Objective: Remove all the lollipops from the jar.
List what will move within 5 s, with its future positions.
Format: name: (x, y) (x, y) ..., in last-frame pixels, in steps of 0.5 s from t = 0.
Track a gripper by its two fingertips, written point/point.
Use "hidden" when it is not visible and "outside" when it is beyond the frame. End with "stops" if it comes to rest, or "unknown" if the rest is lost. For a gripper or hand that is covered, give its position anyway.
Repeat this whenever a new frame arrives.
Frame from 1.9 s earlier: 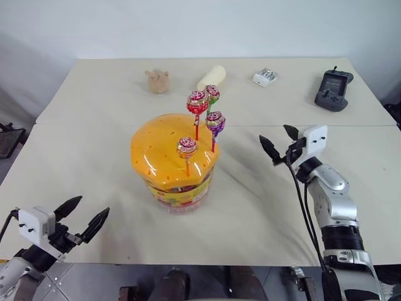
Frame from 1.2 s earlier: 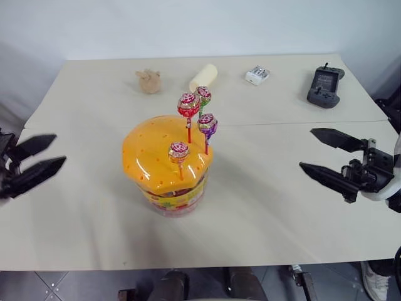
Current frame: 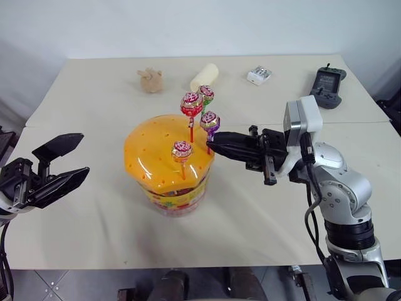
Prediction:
purple lollipop: (210, 127) (236, 108) (231, 188) (233, 190) (238, 182) (231, 189) (232, 186) (229, 185) (243, 183) (315, 168) (324, 169)
red lollipop: (192, 110) (191, 110) (197, 112) (193, 112) (198, 112) (196, 112) (196, 112) (193, 111) (196, 111) (200, 110) (194, 110)
left gripper: (84, 135)/(90, 168) (87, 134)/(92, 167) (91, 133)/(96, 166) (98, 152)/(101, 184) (98, 167)/(103, 202) (95, 159)/(101, 195) (100, 156)/(106, 191) (102, 158)/(108, 193) (102, 168)/(106, 208) (104, 167)/(108, 204) (103, 159)/(109, 196)
right gripper: (206, 144)/(211, 136) (229, 124)/(236, 116) (269, 147)/(282, 118) (254, 184)/(260, 152) (219, 194)/(229, 169) (236, 194)/(239, 186) (290, 172)/(291, 169) (242, 188)/(245, 173) (240, 186)/(241, 181) (314, 172)/(316, 168) (318, 179)/(330, 166)

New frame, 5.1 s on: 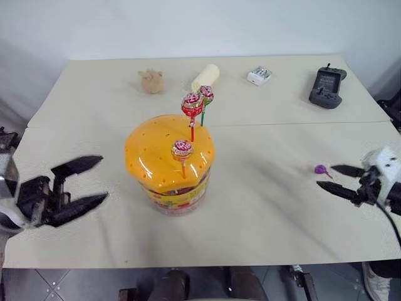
purple lollipop: (322, 171) (301, 156) hidden (296, 153) (305, 155) (292, 150) (293, 150) hidden hidden (291, 150) (286, 149)
green lollipop: (205, 101) (199, 100) (197, 101) (229, 105) (337, 155) (344, 185) (346, 182) (350, 184) (347, 181) (338, 182) (314, 195)
red lollipop: (192, 110) (185, 109) (183, 110) (188, 115) (192, 115) (175, 112) (173, 113) (185, 107) (241, 114) (339, 152) (339, 147)
orange lollipop: (182, 155) (176, 155) (174, 156) (174, 163) (179, 161) (162, 155) (153, 156) (160, 157) (156, 159) (152, 160) (148, 157)
left gripper: (103, 157)/(108, 194) (98, 145)/(104, 177) (104, 147)/(111, 180) (108, 153)/(113, 188) (124, 179)/(122, 223) (123, 180)/(122, 224) (96, 174)/(103, 211) (88, 173)/(97, 208) (101, 179)/(108, 220) (122, 193)/(123, 242) (112, 191)/(116, 238)
right gripper: (316, 182)/(330, 167) (234, 126)/(239, 98) (185, 124)/(195, 104) (215, 113)/(216, 107) (328, 160)/(332, 155) (320, 182)/(327, 166) (227, 140)/(228, 110) (173, 138)/(172, 117) (230, 133)/(232, 128) (331, 163)/(335, 156) (305, 167)/(311, 145)

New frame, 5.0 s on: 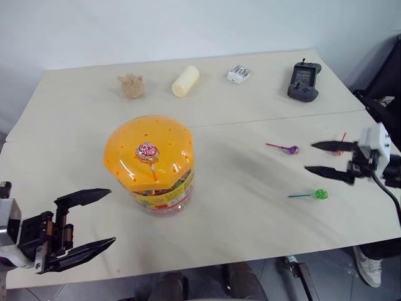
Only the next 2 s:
red lollipop: (339, 147) (350, 150) (344, 150) hidden (343, 147)
orange lollipop: (148, 157) (159, 157) (153, 159) (191, 96) (293, 144)
left gripper: (112, 191)/(116, 238) (82, 186)/(90, 223) (81, 174)/(91, 210) (94, 175)/(102, 218) (118, 184)/(123, 236)
right gripper: (305, 167)/(311, 145) (202, 187)/(189, 144) (153, 189)/(152, 147) (176, 118)/(177, 105) (286, 153)/(289, 148)

